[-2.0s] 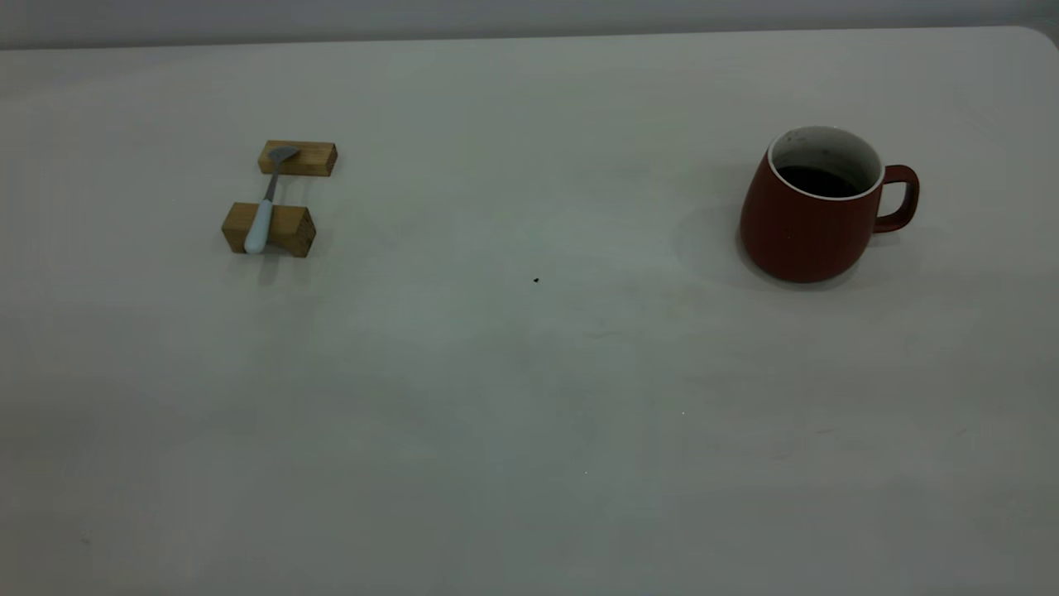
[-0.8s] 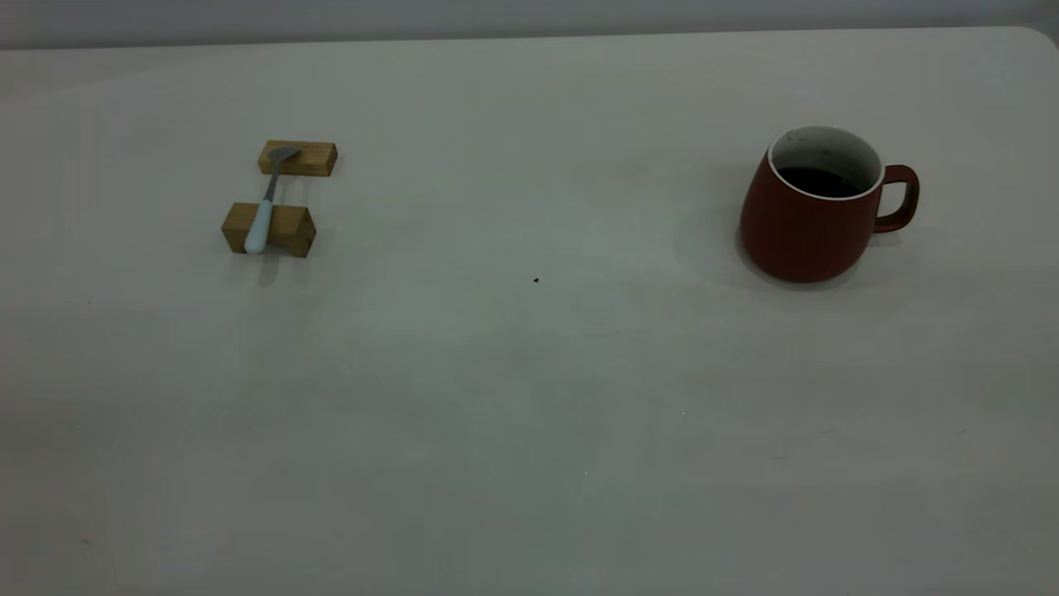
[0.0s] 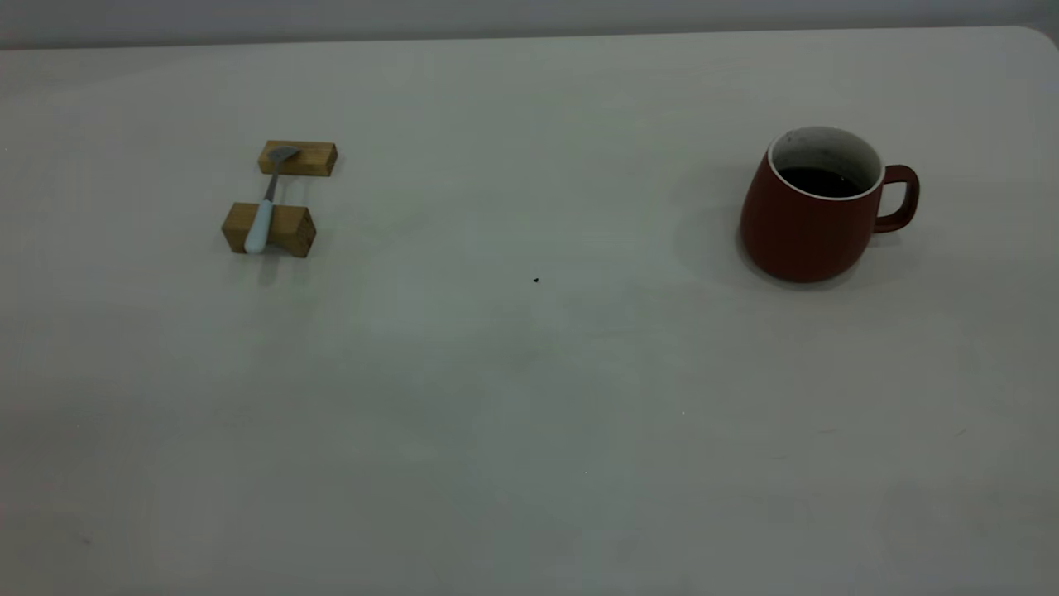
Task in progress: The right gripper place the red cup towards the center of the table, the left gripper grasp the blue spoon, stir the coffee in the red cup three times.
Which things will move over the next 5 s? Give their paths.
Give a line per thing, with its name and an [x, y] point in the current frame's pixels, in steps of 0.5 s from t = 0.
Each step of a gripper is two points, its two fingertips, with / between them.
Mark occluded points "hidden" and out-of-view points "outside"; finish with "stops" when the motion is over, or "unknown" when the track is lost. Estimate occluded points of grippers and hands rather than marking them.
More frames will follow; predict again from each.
red cup: [819, 205] [819, 205] [819, 205] [819, 205] [819, 205] [810, 204] [798, 205] [759, 213] [652, 233] [606, 238] [596, 240]
robot's right gripper: outside outside [1057, 115]/outside [972, 196]/[972, 129] [910, 209]/[897, 146] [882, 221]/[870, 165] [869, 214]/[866, 197] [828, 221]/[826, 205] [721, 236]/[721, 219] [661, 241]/[662, 223] [652, 248]/[659, 194]

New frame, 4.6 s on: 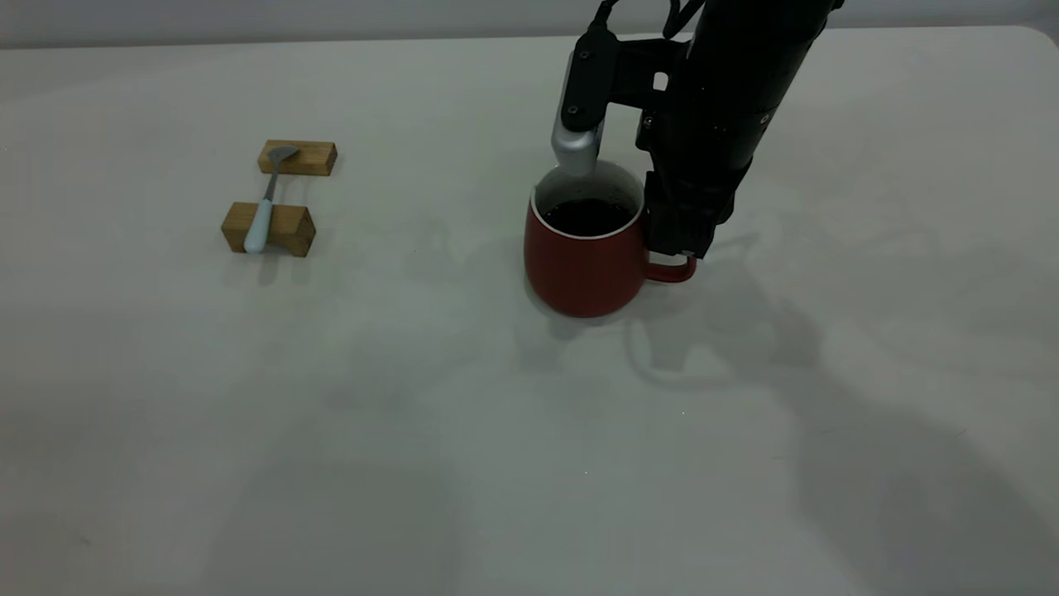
robot's left gripper: outside outside outside outside outside outside outside outside outside outside outside/[63, 107]
robot's right gripper: [659, 241]/[660, 223] [651, 230]/[660, 163] outside outside outside outside outside outside outside stops

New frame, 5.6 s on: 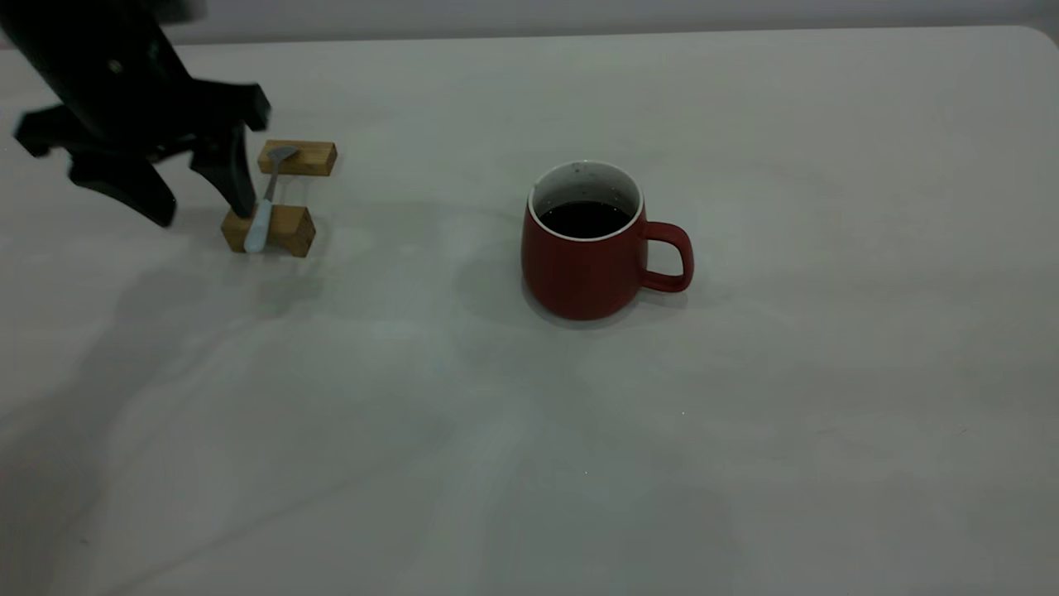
blue-handled spoon: [268, 202] [268, 202] [278, 203] [336, 94] [491, 36] [599, 65] [615, 138] [599, 184] [586, 199] [601, 194] [616, 189]
robot's left gripper: [167, 213]/[248, 205] [232, 249]/[297, 242] [267, 244]/[285, 242] [323, 115]/[342, 104] outside outside [635, 109]/[641, 97] [665, 134]/[669, 122] [617, 141]/[623, 126] [591, 160]/[599, 147] [636, 131]/[643, 117]

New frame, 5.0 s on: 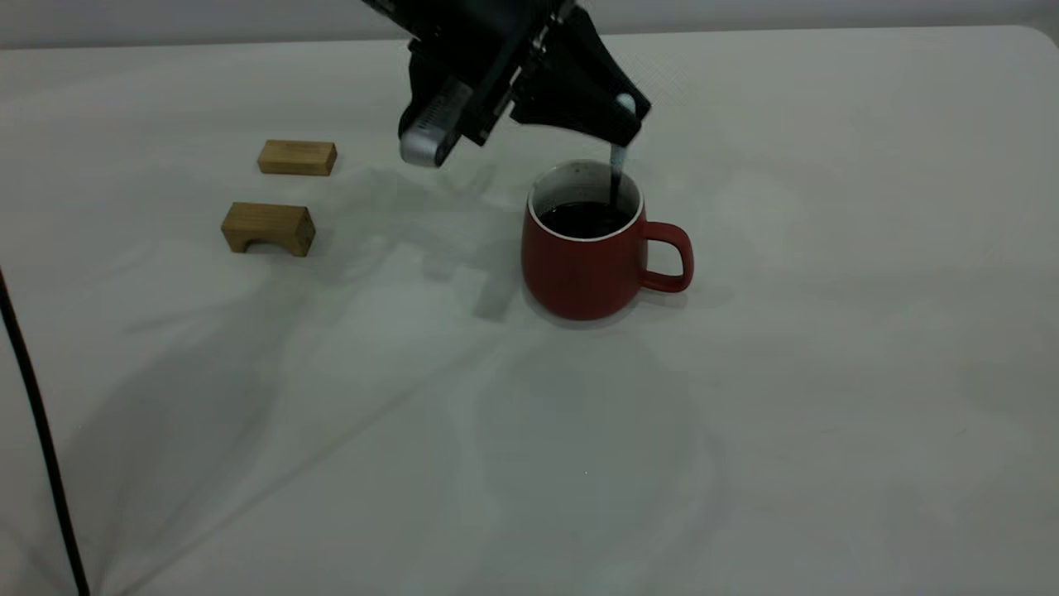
blue-handled spoon: [616, 189] [592, 186] [605, 182] [590, 195] [592, 220] [587, 243] stops
robot's left gripper: [636, 131]/[643, 117] [585, 146]/[594, 134] [642, 148]/[650, 135] [597, 142]/[607, 129] [640, 172]/[654, 155] [547, 182]/[595, 142] outside outside outside outside outside

